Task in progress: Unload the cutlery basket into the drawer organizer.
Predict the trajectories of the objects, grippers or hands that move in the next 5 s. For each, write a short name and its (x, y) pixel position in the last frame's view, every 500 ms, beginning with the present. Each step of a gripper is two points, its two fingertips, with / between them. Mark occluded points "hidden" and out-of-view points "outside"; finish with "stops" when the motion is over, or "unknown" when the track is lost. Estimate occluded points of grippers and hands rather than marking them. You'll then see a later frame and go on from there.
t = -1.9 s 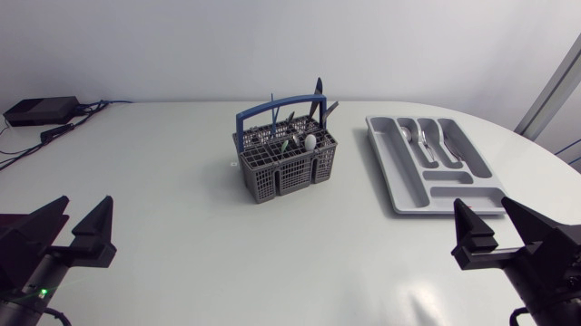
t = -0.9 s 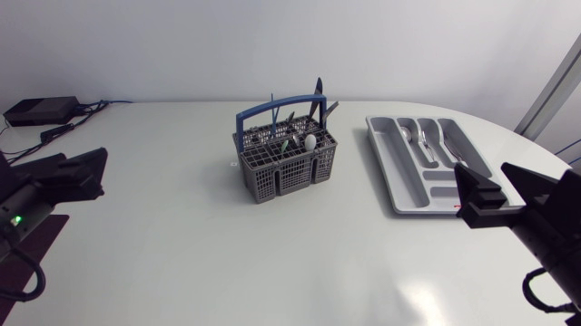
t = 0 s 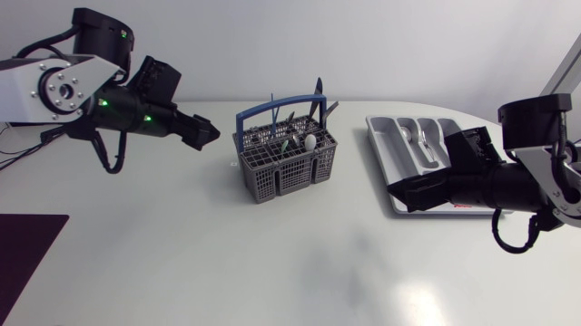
grey cutlery basket with blue handle: (285, 157) (285, 157) (287, 156) (283, 164) (270, 182) stops
white plastic spoon: (310, 155) (310, 155) (311, 154) (309, 161) (294, 183) (291, 183) (291, 183) (291, 183) (292, 174) (292, 165) (292, 156)
pale green plastic spoon: (283, 158) (283, 158) (285, 158) (283, 168) (264, 188) stops
metal spoon: (296, 152) (296, 152) (297, 151) (295, 160) (280, 179) stops
robot's left gripper: (194, 129)/(223, 143) (231, 122)/(254, 136) (246, 126)/(254, 131) (251, 138)/(256, 142) (226, 157)/(228, 162) (210, 136)/(223, 162) (205, 134)/(218, 174) (213, 175)/(222, 218) (215, 182)/(223, 228) (217, 184)/(225, 231) (220, 186)/(228, 235)
robot's right gripper: (385, 190)/(419, 182) (375, 182)/(407, 173) (364, 172)/(395, 162) (364, 173)/(394, 163) (364, 175)/(394, 162) (327, 189)/(355, 168) (295, 181)/(319, 165) (288, 174)/(301, 168) (288, 175)/(292, 173) (287, 173)/(288, 173) (289, 144)/(289, 144)

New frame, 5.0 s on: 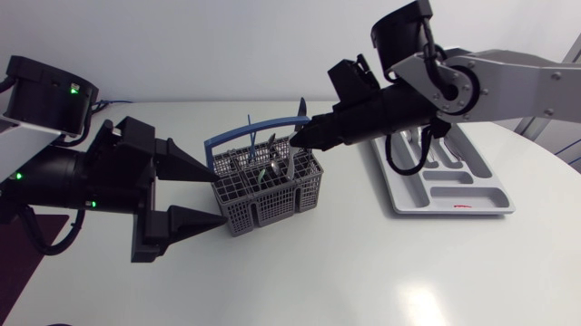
white plastic spoon: (292, 156) (351, 146) (442, 174) (457, 194) (460, 200) stops
robot's left gripper: (220, 186)/(228, 235) (226, 186)/(239, 233) (238, 174)/(257, 214) (240, 170)/(262, 209) (238, 172)/(260, 211) (232, 166)/(254, 204) (215, 170)/(238, 210) (200, 178)/(224, 217) (192, 186)/(215, 225) (187, 186)/(209, 223) (188, 185)/(209, 221)
robot's right gripper: (289, 144)/(289, 144) (353, 134)/(353, 134) (439, 165)/(439, 165) (462, 177)/(462, 177) (454, 189)/(466, 185) (436, 180)/(469, 169) (351, 178)/(386, 162) (323, 193)/(363, 170) (286, 180)/(324, 163) (257, 179)/(299, 170) (243, 155)/(283, 163)

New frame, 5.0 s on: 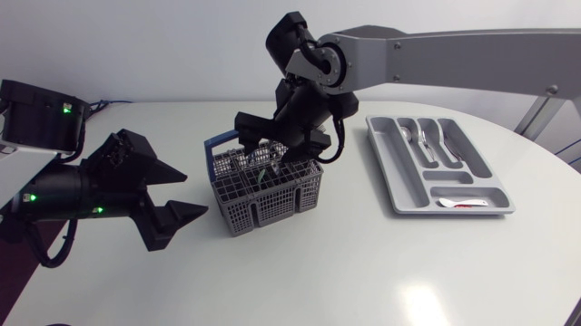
pale green plastic spoon: (261, 188) (261, 188) (261, 188) (261, 188) (261, 188) (261, 188) (261, 187) (261, 179) (261, 164) (315, 156) (386, 160)
robot's left gripper: (188, 185)/(209, 221) (189, 189)/(210, 225) (189, 193)/(210, 229) (191, 192)/(212, 228) (192, 196)/(213, 231) (194, 197)/(214, 233) (194, 198)/(214, 234) (194, 198)/(214, 234) (194, 198)/(214, 234) (196, 201)/(216, 237) (210, 191)/(230, 229)
robot's right gripper: (243, 155)/(283, 163) (249, 165)/(277, 173) (251, 172)/(269, 179) (253, 175)/(267, 181) (252, 176)/(262, 180) (257, 179)/(263, 182) (260, 178)/(261, 179) (260, 169)/(260, 170) (259, 153)/(259, 153) (281, 126)/(281, 126) (407, 167)/(407, 167)

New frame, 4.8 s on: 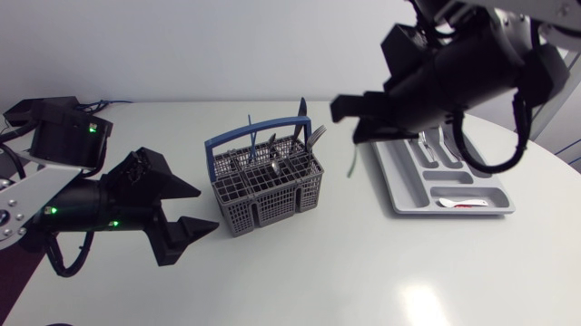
pale green plastic spoon: (355, 152) (432, 173) (464, 189) (466, 203) stops
robot's left gripper: (201, 200)/(220, 238) (228, 175)/(249, 209) (242, 166)/(266, 192) (249, 164)/(274, 187) (256, 160)/(284, 179) (269, 170)/(292, 179) (271, 178)/(287, 181) (266, 176)/(279, 178) (263, 171)/(276, 175) (230, 234)/(240, 245) (230, 215)/(239, 226)
robot's right gripper: (356, 142)/(356, 142) (451, 171)/(452, 171) (467, 183)/(468, 183) (456, 195)/(474, 190) (440, 186)/(479, 176) (427, 173)/(470, 166) (424, 181)/(467, 175) (421, 185)/(464, 181) (407, 190)/(448, 184) (363, 173)/(399, 170) (327, 168)/(358, 173)

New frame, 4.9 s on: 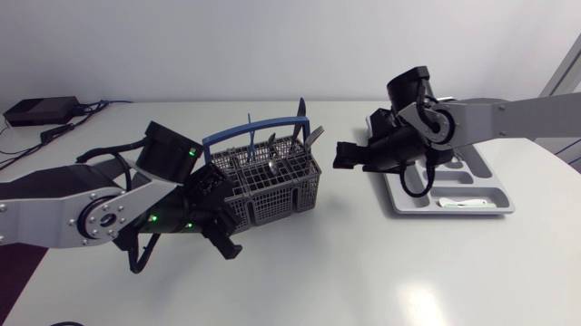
grey cutlery basket with blue handle: (263, 182) (257, 178) (252, 174) (247, 171) stops
metal spoon: (274, 179) (267, 177) (259, 174) (253, 172) (253, 172) (253, 172) (253, 172) (253, 172) (255, 167) (257, 161) (259, 155)
robot's left gripper: (232, 218)/(241, 229) (208, 199)/(218, 209) (216, 191)/(231, 205) (239, 168)/(260, 177) (237, 169)/(259, 175) (244, 167)/(261, 171) (251, 163)/(261, 165) (259, 166)/(261, 167) (257, 159)/(259, 160) (247, 133)/(248, 133) (249, 138)/(250, 138)
robot's right gripper: (332, 167)/(364, 171) (304, 178)/(336, 182) (313, 181)/(347, 185) (325, 177)/(358, 183) (327, 182)/(360, 187) (328, 180)/(361, 186) (328, 182)/(362, 188) (329, 186)/(363, 192) (330, 187)/(363, 193) (328, 184)/(362, 190) (348, 165)/(377, 170)

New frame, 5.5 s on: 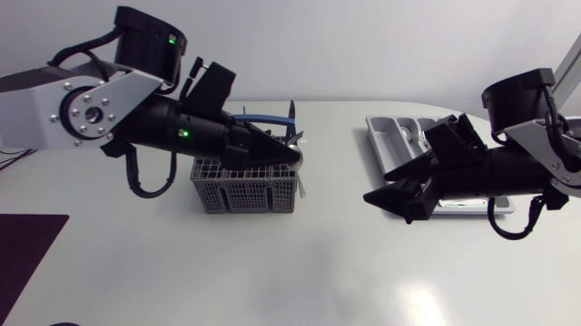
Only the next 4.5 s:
metal spoon: (297, 168) (330, 188) (339, 201) (341, 203) (342, 205) (342, 206) (345, 210) (381, 198) (444, 174) (468, 180)
robot's left gripper: (298, 166)/(299, 167) (334, 186)/(335, 187) (342, 197)/(343, 198) (347, 199)/(347, 200) (346, 201)/(347, 202) (346, 201)/(347, 201) (347, 197)/(348, 199) (310, 110)/(325, 113) (278, 125)/(312, 138) (273, 136)/(306, 152)
robot's right gripper: (361, 200)/(385, 180) (350, 234)/(358, 195) (339, 230)/(342, 201) (334, 221)/(335, 207) (336, 220)/(337, 212) (339, 219)/(339, 216) (339, 218)/(339, 218) (373, 212)/(373, 212) (450, 173)/(450, 173) (470, 188)/(470, 188)

